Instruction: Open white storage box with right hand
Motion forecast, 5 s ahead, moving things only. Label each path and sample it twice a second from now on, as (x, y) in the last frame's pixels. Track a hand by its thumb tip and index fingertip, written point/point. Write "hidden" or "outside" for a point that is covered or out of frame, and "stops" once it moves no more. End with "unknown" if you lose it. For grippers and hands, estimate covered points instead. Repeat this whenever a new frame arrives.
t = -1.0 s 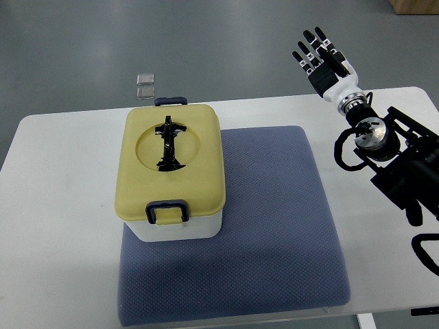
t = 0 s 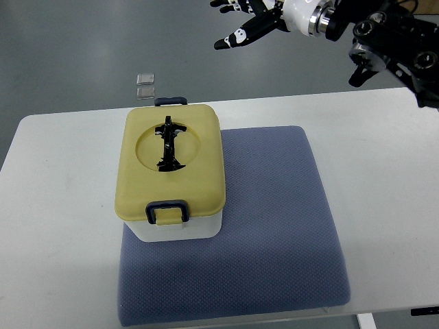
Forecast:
yellow box lid with black handle: (171, 162) (171, 162) (171, 162) (171, 162) (168, 161) (174, 142) (228, 110) (300, 112) (291, 158) (285, 181) (287, 186)
white five-fingered robot hand: (216, 46)/(211, 4) (209, 81)/(181, 48) (201, 117)/(150, 92) (188, 141)/(134, 126) (175, 139)/(143, 137) (190, 109)/(164, 113) (248, 75)/(223, 77) (317, 83)/(295, 82) (312, 134)/(291, 132) (300, 160)/(271, 154) (301, 138)/(255, 100)

